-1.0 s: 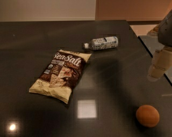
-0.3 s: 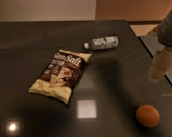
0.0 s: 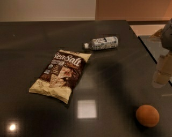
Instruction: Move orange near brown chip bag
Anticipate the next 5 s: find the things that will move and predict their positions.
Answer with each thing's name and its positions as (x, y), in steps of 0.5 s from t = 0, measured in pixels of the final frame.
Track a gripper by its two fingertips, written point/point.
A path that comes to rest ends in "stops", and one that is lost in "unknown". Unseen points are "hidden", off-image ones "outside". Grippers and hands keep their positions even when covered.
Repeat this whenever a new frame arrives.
orange: (148, 116) (148, 116) (148, 116) (148, 116) (148, 116) (147, 116) (147, 115) (140, 103) (126, 91) (112, 82) (102, 77)
robot gripper: (149, 39)/(156, 86) (149, 51)/(164, 105) (145, 67)/(170, 128) (142, 75)/(167, 131) (139, 84)/(164, 135) (137, 93)/(159, 134) (139, 102)/(149, 125) (132, 92)/(141, 113) (120, 80)/(127, 100) (106, 73)/(111, 90) (97, 68)/(102, 84)

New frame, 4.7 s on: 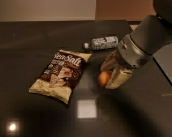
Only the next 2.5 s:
orange: (107, 79) (100, 75) (94, 71) (90, 70) (88, 69) (88, 68)
robot gripper: (101, 70)/(106, 87) (95, 66)/(99, 82) (88, 63)/(92, 78) (85, 61)/(87, 75) (84, 61)/(86, 74) (84, 60)/(86, 74)

